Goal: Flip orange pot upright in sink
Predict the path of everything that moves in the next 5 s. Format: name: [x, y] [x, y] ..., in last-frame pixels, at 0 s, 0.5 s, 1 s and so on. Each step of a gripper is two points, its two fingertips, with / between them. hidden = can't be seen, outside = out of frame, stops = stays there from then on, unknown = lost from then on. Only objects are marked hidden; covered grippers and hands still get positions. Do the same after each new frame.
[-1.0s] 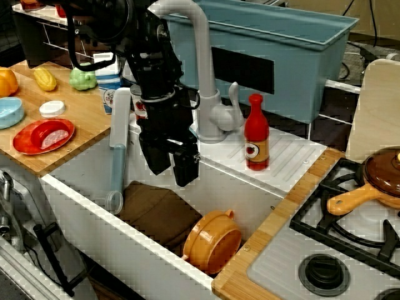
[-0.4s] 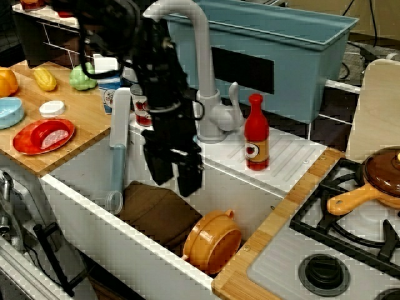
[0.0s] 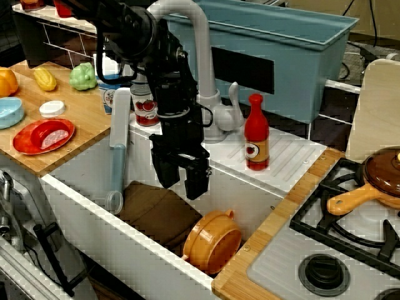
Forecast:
black robot gripper: [168, 187]/[193, 199] [169, 196]/[194, 207] [171, 206]/[196, 217] [172, 213]/[196, 224] [170, 218]/[194, 227] [168, 220]/[191, 226] [173, 223]/[195, 224] [177, 234]/[198, 234] [181, 244]/[199, 243] [185, 252]/[198, 252] [189, 260]/[196, 260]

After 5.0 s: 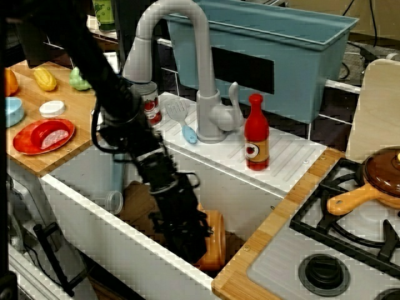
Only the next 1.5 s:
orange pot: [207, 240] [222, 246] stops
black robot gripper: [189, 260]/[196, 260] [182, 247]/[194, 247] [179, 236]/[199, 247] [175, 232]/[205, 251]

